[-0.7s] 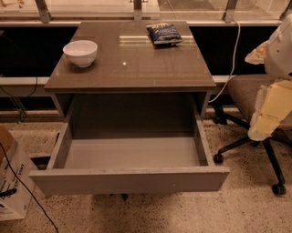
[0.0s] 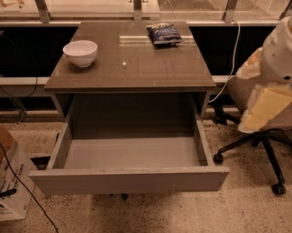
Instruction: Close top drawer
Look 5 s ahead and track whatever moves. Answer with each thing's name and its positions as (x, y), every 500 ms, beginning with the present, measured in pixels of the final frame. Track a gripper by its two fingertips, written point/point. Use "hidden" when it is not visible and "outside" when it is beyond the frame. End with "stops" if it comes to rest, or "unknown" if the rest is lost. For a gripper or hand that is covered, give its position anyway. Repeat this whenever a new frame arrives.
gray top drawer: (131, 141) (131, 141) (131, 141) (131, 141) (131, 141) (131, 141) (131, 141) (132, 139) (132, 134) (132, 129) (132, 118)
white robot gripper with yellow fingers: (244, 130)/(237, 76) (232, 138)/(228, 104) (219, 146)/(218, 132) (216, 150)/(215, 138) (209, 161)/(208, 150) (203, 172)/(202, 162) (198, 179)/(198, 170) (195, 183)/(196, 175) (195, 181)/(195, 173) (187, 175)/(187, 168) (181, 168)/(182, 161)

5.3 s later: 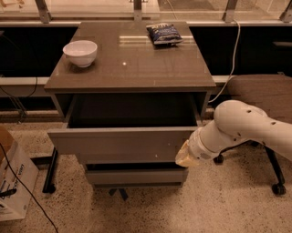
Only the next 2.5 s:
gray top drawer: (133, 111) (133, 110) (133, 108) (133, 104) (133, 99) (134, 96)
white robot gripper with yellow fingers: (177, 163)/(178, 157) (174, 154)/(175, 148) (173, 141)/(175, 136) (172, 140)/(174, 128) (171, 138)/(174, 120) (170, 137)/(173, 115)

